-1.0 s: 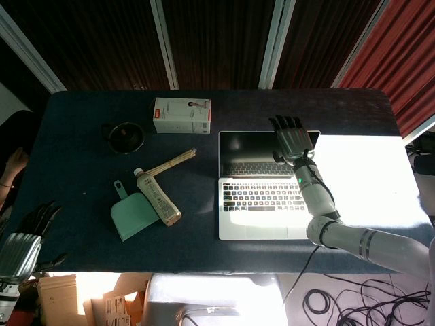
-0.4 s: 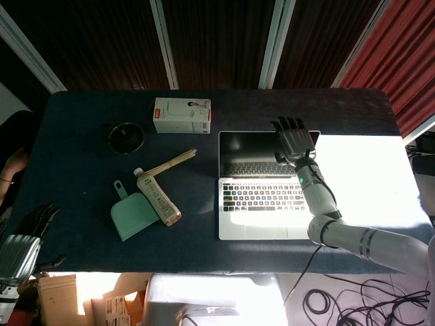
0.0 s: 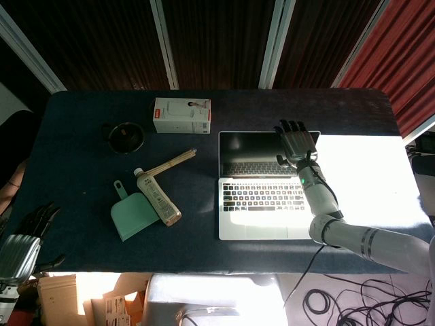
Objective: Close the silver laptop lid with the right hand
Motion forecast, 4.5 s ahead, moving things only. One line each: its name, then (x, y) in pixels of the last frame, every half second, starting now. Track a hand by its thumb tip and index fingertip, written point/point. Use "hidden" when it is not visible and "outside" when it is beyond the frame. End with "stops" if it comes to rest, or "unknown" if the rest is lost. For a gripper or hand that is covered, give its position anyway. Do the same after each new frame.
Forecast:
silver laptop: (267, 185) (267, 188) (267, 194) (267, 201) (267, 207) stops
left robot hand: (65, 255)/(60, 208) (67, 256)/(63, 209) (71, 257)/(69, 211) (73, 258)/(73, 212) (74, 259)/(74, 212) (75, 259)/(75, 212) (75, 259)/(75, 211) (73, 258)/(73, 211) (73, 258)/(72, 211) (70, 259)/(69, 212)
right robot hand: (278, 156)/(275, 127) (279, 162)/(273, 134) (281, 172)/(273, 144) (284, 188)/(273, 161) (289, 212)/(272, 181) (291, 229)/(272, 197) (293, 242)/(273, 211) (292, 249)/(273, 219) (292, 249)/(273, 219) (296, 240)/(281, 209)
human hand: (24, 162)/(29, 159) (22, 159)/(29, 156) (21, 154)/(27, 158) (9, 146)/(14, 153) (4, 143)/(9, 150) (3, 144)/(7, 152) (5, 147)/(13, 156) (4, 145)/(10, 154) outside outside

